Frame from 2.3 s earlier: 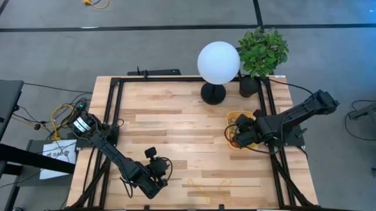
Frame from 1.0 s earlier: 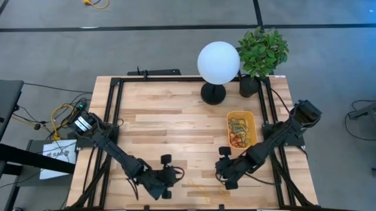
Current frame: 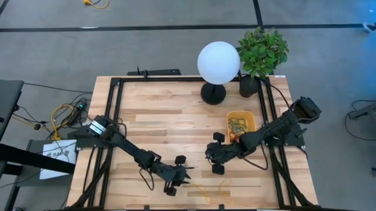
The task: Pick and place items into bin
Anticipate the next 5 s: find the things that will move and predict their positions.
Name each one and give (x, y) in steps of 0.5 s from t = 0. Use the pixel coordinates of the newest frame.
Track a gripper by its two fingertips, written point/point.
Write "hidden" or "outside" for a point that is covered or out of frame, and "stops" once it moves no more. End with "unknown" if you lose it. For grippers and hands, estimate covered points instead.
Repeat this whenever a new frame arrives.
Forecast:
yellow rubber band: (199, 190) (199, 190) (200, 190) (201, 190) (198, 187) (192, 173) (188, 160) (188, 157) (189, 156) (190, 156) (218, 144)
robot's left gripper: (191, 179)/(190, 182) (192, 182)/(190, 185) (195, 179)/(194, 183) (194, 177)/(194, 180) (192, 179)/(191, 179) (193, 169)/(193, 169) (188, 156)/(188, 156) (185, 152)/(185, 152) (189, 151)/(189, 151) (188, 150)/(189, 150) (184, 147)/(185, 150)
robot's right gripper: (206, 158)/(206, 154) (206, 158)/(206, 153) (205, 158)/(205, 153) (205, 158)/(205, 153) (205, 158)/(205, 153) (198, 158)/(198, 154) (190, 141)/(191, 137) (195, 151)/(197, 145) (188, 159)/(189, 151) (191, 157)/(191, 157) (207, 142)/(207, 142)

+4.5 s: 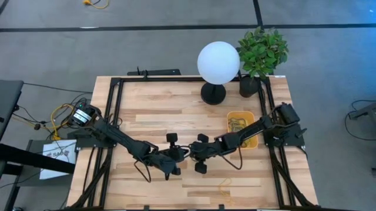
yellow rubber band: (190, 156) (218, 144) (234, 132) (238, 129) stops
yellow rubber band: (225, 189) (225, 189) (225, 189) (225, 189) (225, 189) (225, 189) (225, 189) (229, 177) (234, 162) (239, 143) (239, 133)
robot's right gripper: (191, 157)/(191, 157) (207, 142)/(207, 142) (235, 117)/(235, 116) (236, 124)/(239, 122) (224, 174)/(223, 169) (226, 187)/(225, 183) (223, 185)/(222, 181) (221, 186)/(221, 185) (222, 167)/(222, 167) (245, 125)/(245, 125) (244, 128)/(247, 124)

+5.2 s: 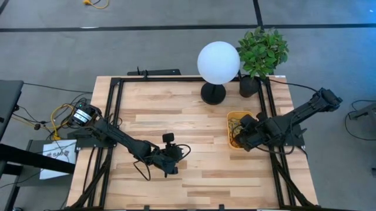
robot's left gripper: (183, 149)/(183, 153) (181, 146)/(182, 150) (149, 124)/(149, 127) (148, 139)/(147, 143) (139, 126)/(137, 129) (142, 125)/(142, 128) (144, 126)/(144, 129) (148, 131)/(147, 134) stops
robot's right gripper: (241, 129)/(245, 125) (233, 130)/(236, 126) (250, 116)/(253, 111) (249, 132)/(248, 127) (254, 128)/(252, 122) (248, 137)/(247, 131) (242, 138)/(240, 132) (239, 135)/(238, 129) stops

